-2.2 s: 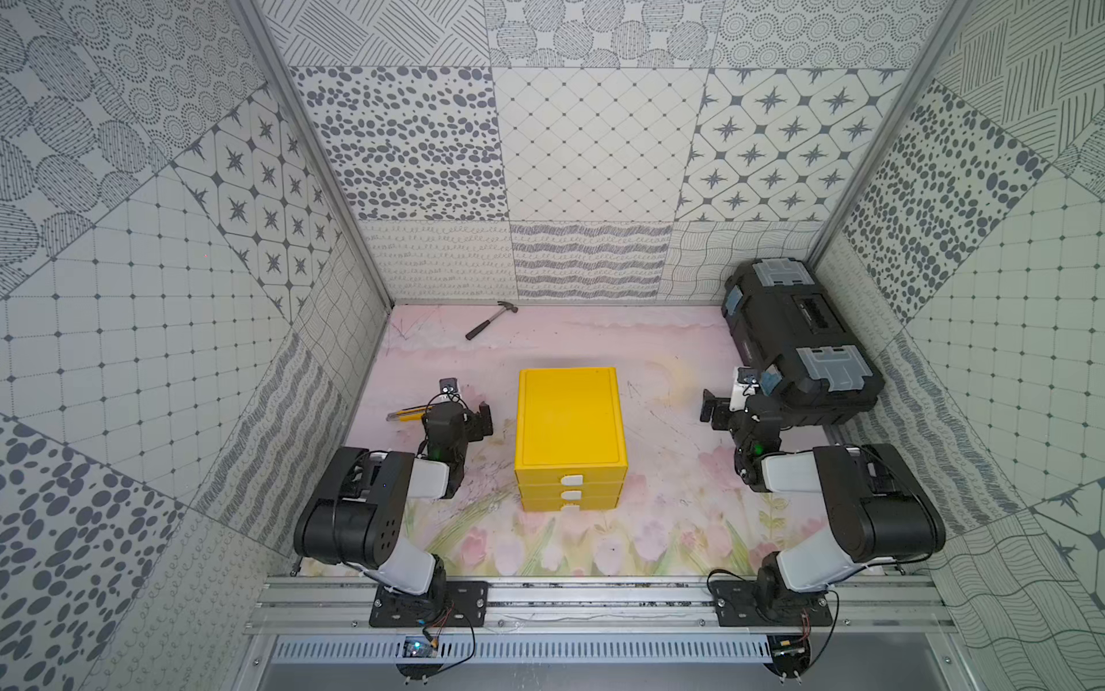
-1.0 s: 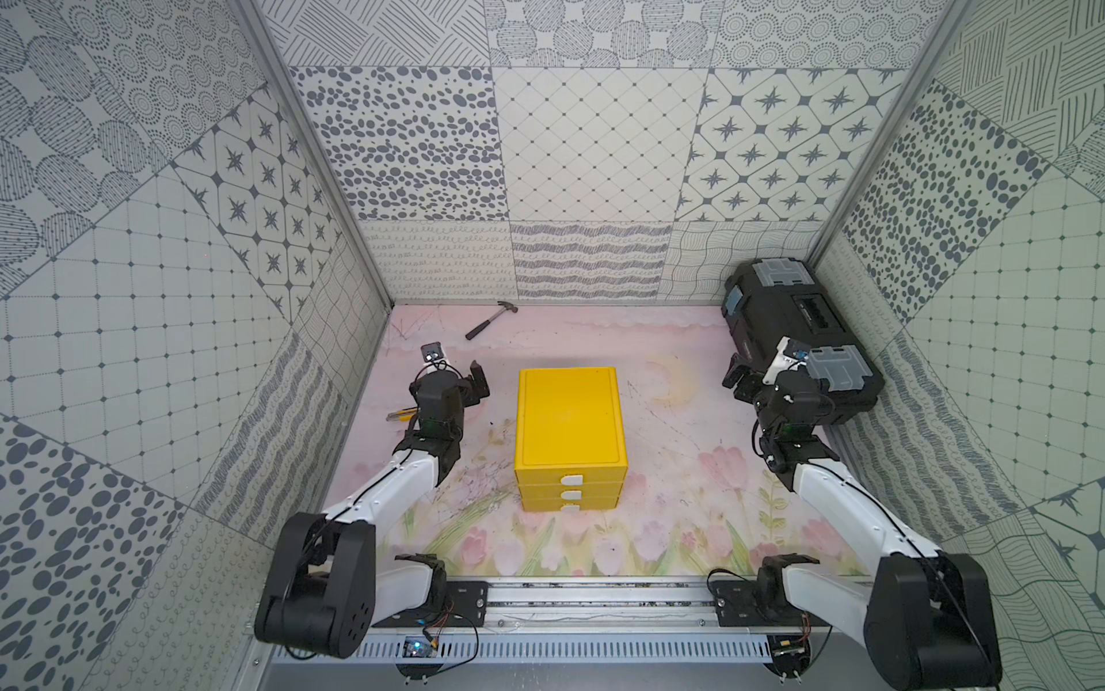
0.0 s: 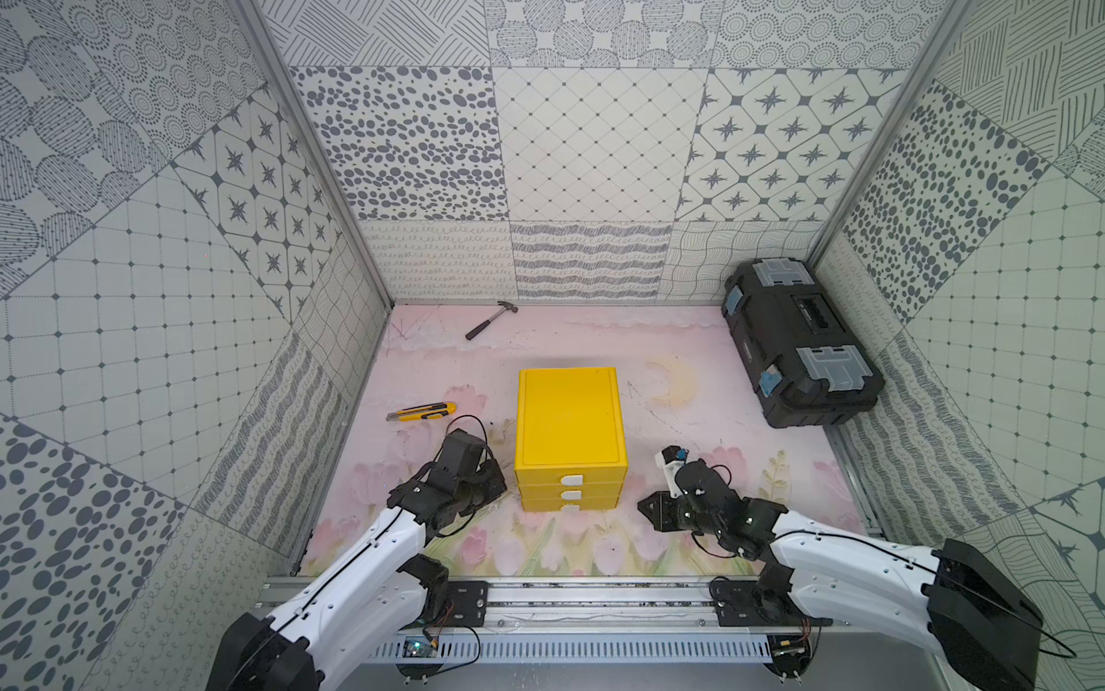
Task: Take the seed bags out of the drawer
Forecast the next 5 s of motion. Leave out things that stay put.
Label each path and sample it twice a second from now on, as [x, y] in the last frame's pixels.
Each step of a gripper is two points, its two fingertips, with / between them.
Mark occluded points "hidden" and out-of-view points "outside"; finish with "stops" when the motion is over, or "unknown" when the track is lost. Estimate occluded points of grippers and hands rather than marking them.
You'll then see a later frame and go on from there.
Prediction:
yellow drawer cabinet: [570, 437] [570, 437] [570, 437] [571, 422] [574, 402] [568, 381] [551, 365] [543, 360] [550, 359] stops
yellow top drawer: [570, 428] [570, 428] [570, 428] [572, 412] [575, 392] [570, 370] [552, 352] [545, 347] [551, 345] stops
left gripper: [506, 491]/[497, 470] [510, 515]/[502, 501] [519, 512]/[511, 501] [528, 488]/[517, 477] [536, 462]/[523, 450] [522, 430]/[511, 418] [491, 401]/[486, 388] [490, 390]/[485, 377] [498, 386]/[493, 374] [503, 363]/[496, 350] [507, 339]/[499, 326]
right gripper: [637, 506]/[651, 494] [615, 521]/[630, 510] [604, 505]/[620, 498] [608, 476]/[622, 469] [615, 445]/[627, 437] [616, 407]/[625, 397] [603, 371]/[611, 360] [595, 365]/[604, 353] [601, 367]/[610, 355] [603, 355]/[610, 344] [605, 342]/[611, 333]

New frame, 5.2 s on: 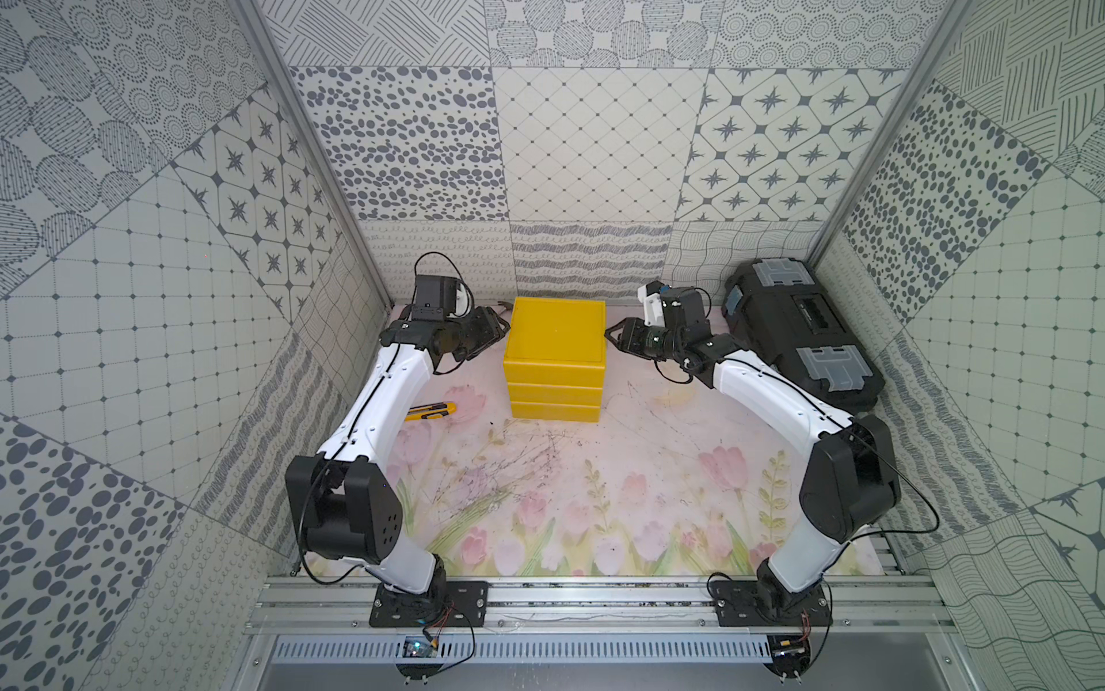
yellow top drawer: [558, 344] [564, 344] [570, 344] [577, 344] [615, 344] stops
right gripper: [606, 337]/[611, 328] [612, 339]/[616, 331] [618, 341]/[622, 334] [623, 344]/[627, 337] [660, 340]/[663, 333] [666, 339]/[670, 332] [673, 325]/[680, 313] [637, 331]/[640, 318] [613, 335]/[615, 321] stops

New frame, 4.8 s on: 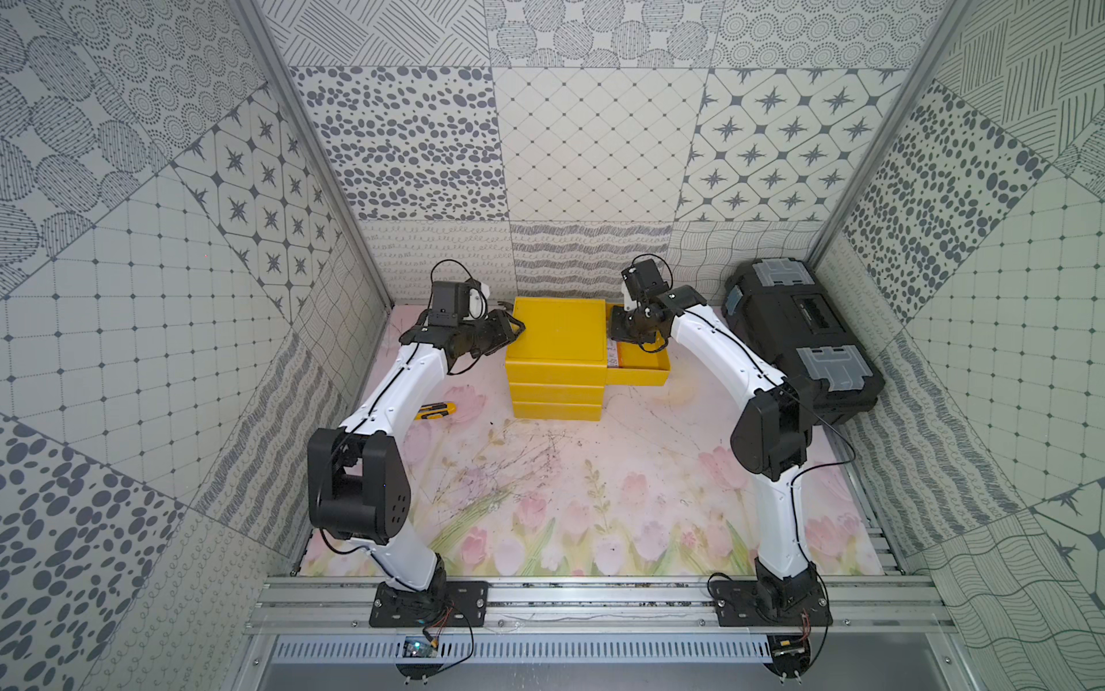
orange and white seed bag: [597, 342] [601, 340] [622, 333] [624, 339] [622, 345] [619, 345] [618, 345] [617, 345] [616, 345] [613, 345] [606, 345]
right gripper: [611, 335]/[613, 323] [615, 330]/[616, 318] [634, 313]/[637, 304] [636, 317]/[639, 307] [632, 323]/[635, 311] [616, 333]/[618, 319] stops

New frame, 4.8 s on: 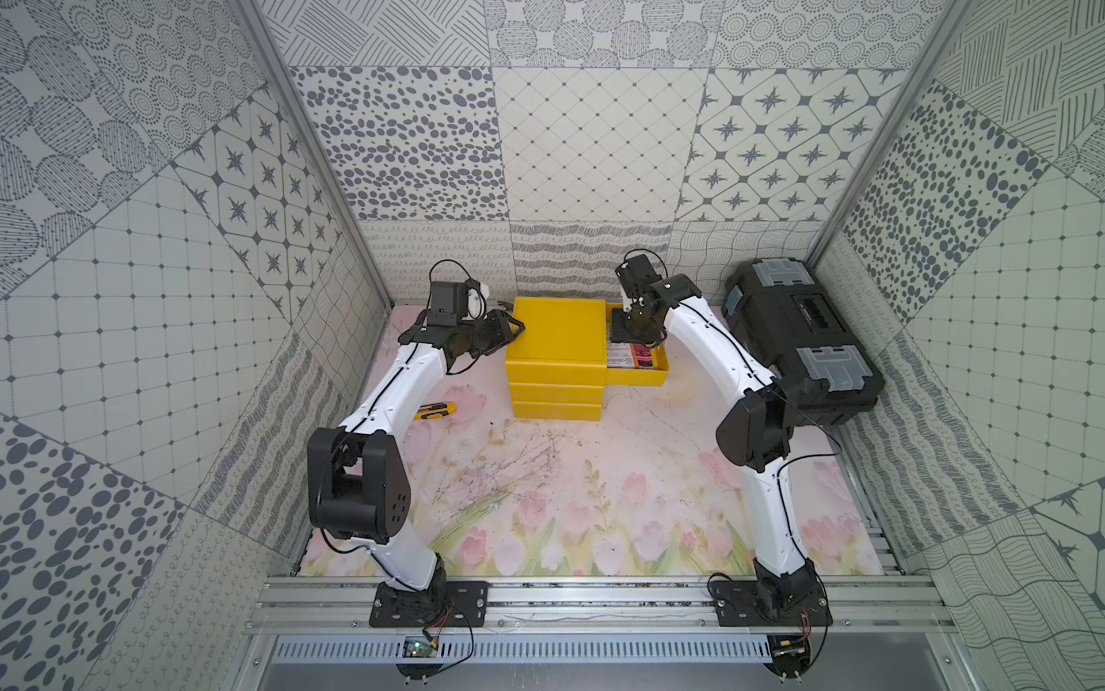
orange and white seed bag: [611, 345] [599, 344] [619, 335] [664, 325] [714, 350] [695, 386] [687, 399] stops
right gripper: [611, 339]/[615, 325] [613, 337]/[615, 325] [631, 319]/[634, 311] [683, 306]/[686, 300] [731, 330]/[734, 323] [708, 359]/[712, 348] [697, 370]/[703, 352] [664, 359]/[666, 341] [630, 348]/[629, 329] [618, 347]/[616, 328] [609, 346]/[608, 327]

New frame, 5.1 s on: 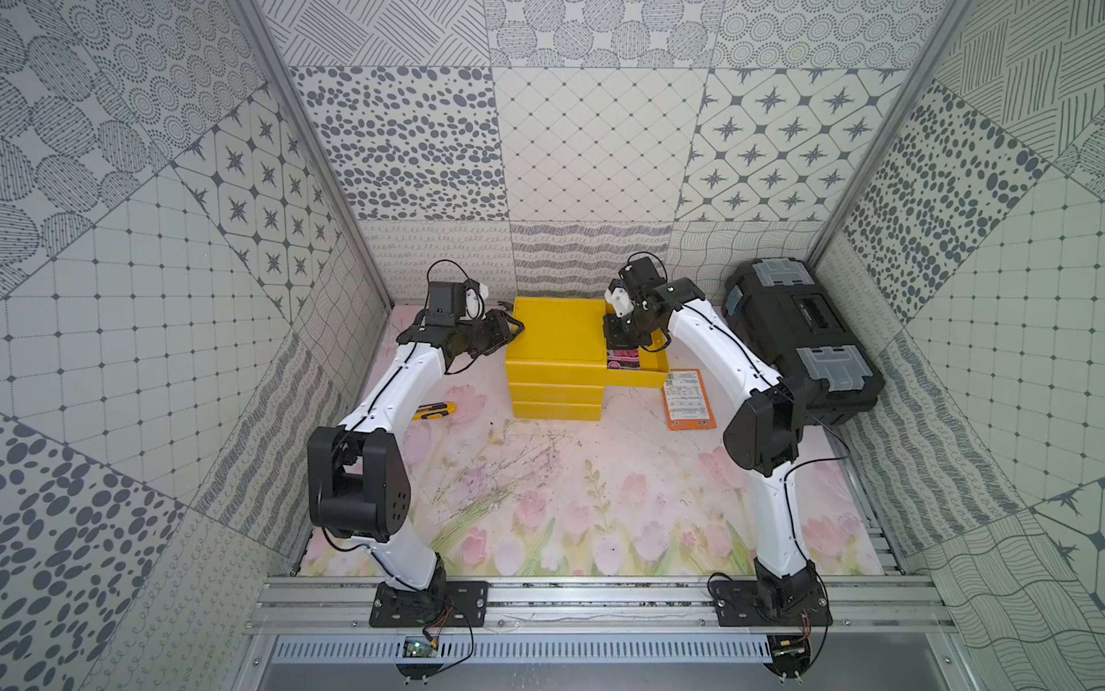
right gripper: [608, 345]/[606, 326] [613, 334]/[613, 316] [615, 333]/[615, 314] [610, 338]/[610, 320] [612, 340]/[612, 322] [615, 336]/[617, 320] [618, 326]/[623, 312] [626, 323]/[631, 308] [619, 330]/[623, 314] [615, 337]/[616, 320] [611, 335]/[613, 320]

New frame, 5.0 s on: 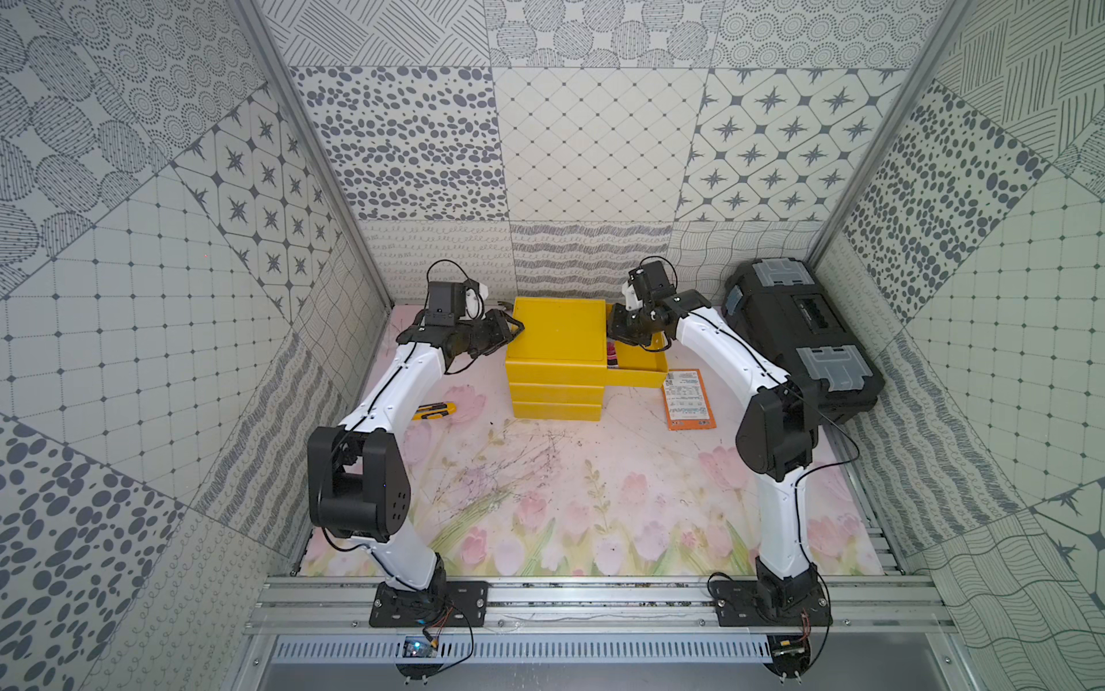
yellow top drawer: [620, 345] [616, 345] [616, 345] [616, 345] [616, 345] [616, 345] [616, 345] [616, 345] [608, 345] [576, 344] [558, 344]
pink flower seed bag: [594, 344] [592, 344] [606, 340] [647, 330] [699, 333] [695, 377] [689, 394] stops
right gripper: [611, 335]/[613, 320] [613, 335]/[616, 323] [622, 323]/[625, 314] [663, 305]/[666, 298] [717, 308]/[720, 301] [710, 350]/[713, 343] [699, 364]/[703, 355] [683, 360]/[692, 344] [655, 352]/[663, 338] [624, 358]/[633, 344] [606, 359]/[615, 345]

